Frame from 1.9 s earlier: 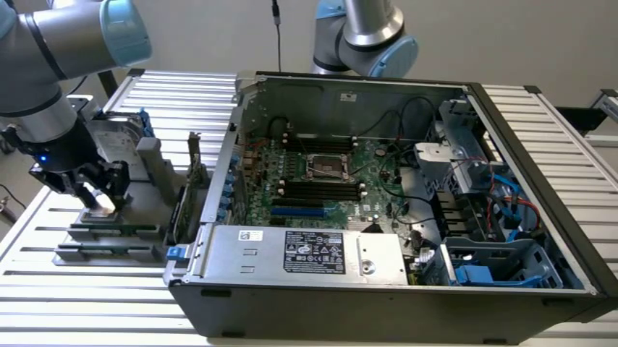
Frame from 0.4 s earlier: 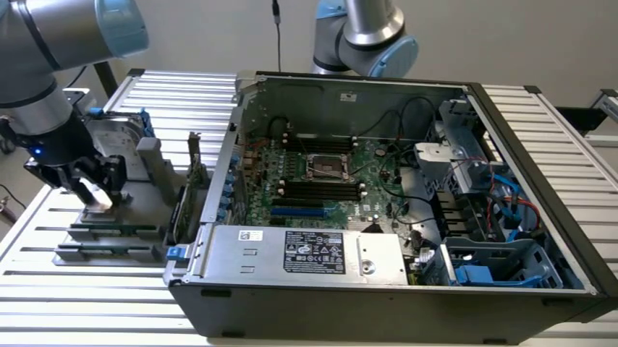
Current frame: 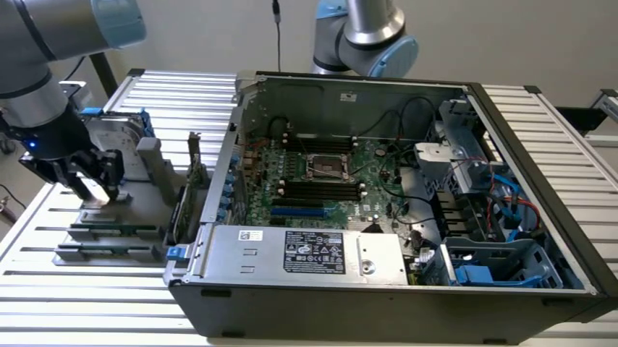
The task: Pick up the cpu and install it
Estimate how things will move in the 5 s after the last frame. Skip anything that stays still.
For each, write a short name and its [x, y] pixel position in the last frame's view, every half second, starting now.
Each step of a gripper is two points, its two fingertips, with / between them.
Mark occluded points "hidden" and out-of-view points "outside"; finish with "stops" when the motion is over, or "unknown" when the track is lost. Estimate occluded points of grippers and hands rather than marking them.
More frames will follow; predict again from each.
silver square CPU: [95, 195] [88, 186] [82, 176] [76, 167] [71, 157] [66, 146] [60, 136] [62, 126] [68, 116] [82, 110] [97, 107]
gripper: [114, 198]/[87, 197] [109, 189]/[81, 188] [103, 180]/[75, 179] [97, 170]/[68, 169] [91, 159]/[61, 158] [86, 148]/[55, 147] [84, 136]/[51, 135] [87, 125]/[53, 123] [97, 116]/[62, 115] [109, 111]/[74, 109] [124, 108]/[88, 107]

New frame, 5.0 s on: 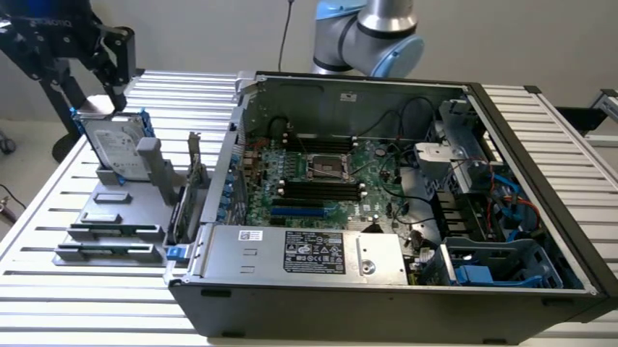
silver square CPU: [97, 107] [112, 106] [129, 104] [145, 104] [162, 104] [180, 104] [198, 104] [216, 104] [234, 104] [252, 106] [267, 106]
gripper: [124, 108]/[88, 107] [139, 106]/[104, 105] [155, 105]/[120, 104] [170, 104]/[135, 103] [186, 104]/[151, 103] [203, 104]/[168, 103] [220, 104]/[186, 103] [238, 104]/[203, 103] [255, 105]/[221, 105] [273, 106]/[240, 106] [286, 107]/[254, 106]

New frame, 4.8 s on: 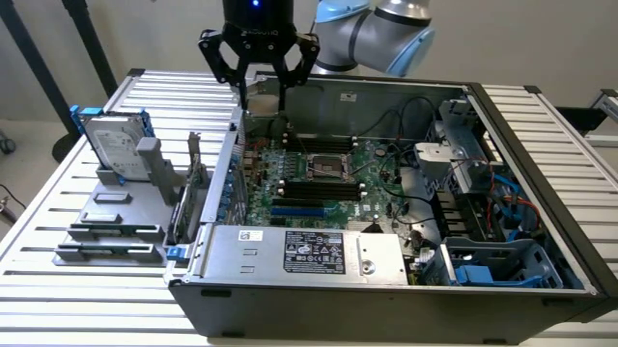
silver square CPU: [263, 106] [272, 106] [283, 106] [294, 107] [304, 108] [311, 110] [317, 113] [322, 115] [328, 118] [330, 121] [330, 123]
gripper: [282, 107]/[250, 106] [291, 107]/[260, 106] [300, 108]/[270, 107] [310, 109]/[281, 108] [319, 110]/[291, 109] [330, 112]/[303, 111] [342, 115]/[315, 114] [344, 118]/[317, 117] [343, 120]/[317, 120] [343, 124]/[317, 123] [343, 125]/[318, 124]

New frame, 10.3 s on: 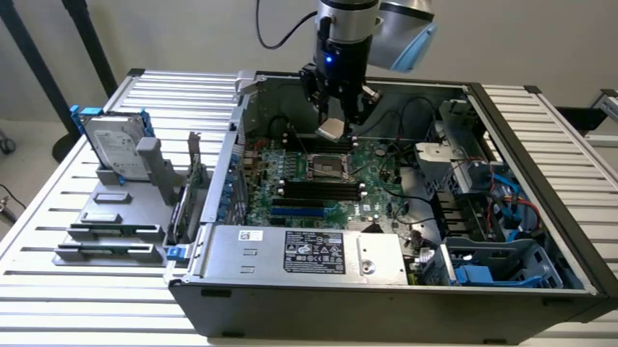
silver square CPU: [331, 129] [332, 131] [332, 133] [332, 135] [332, 137] [332, 139] [332, 140] [332, 142] stops
gripper: [346, 135]/[324, 125] [346, 137]/[325, 126] [345, 140]/[326, 128] [345, 142]/[327, 129] [345, 144]/[329, 130] [344, 146]/[330, 132] [343, 149]/[331, 134] [342, 152]/[332, 137] [341, 155]/[333, 139] [338, 156]/[332, 140] [335, 157]/[331, 141]

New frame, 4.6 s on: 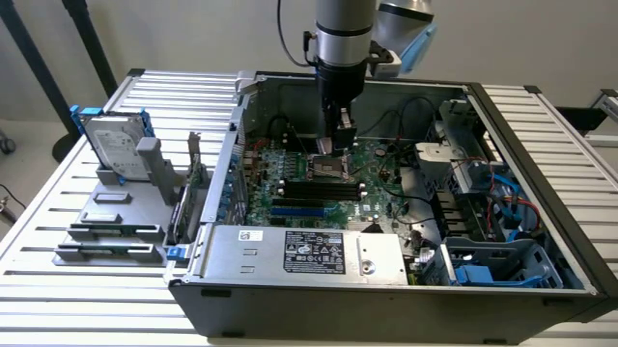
silver square CPU: [331, 146] [331, 148] [331, 150] [330, 152] [330, 154] [330, 155] [330, 156] [329, 158] stops
gripper: [337, 156]/[332, 140] [335, 158]/[330, 141] [333, 160]/[331, 144] [332, 164]/[332, 148] [331, 166]/[331, 150] [331, 168]/[331, 151] [331, 169]/[330, 152] [331, 170]/[330, 153] stops

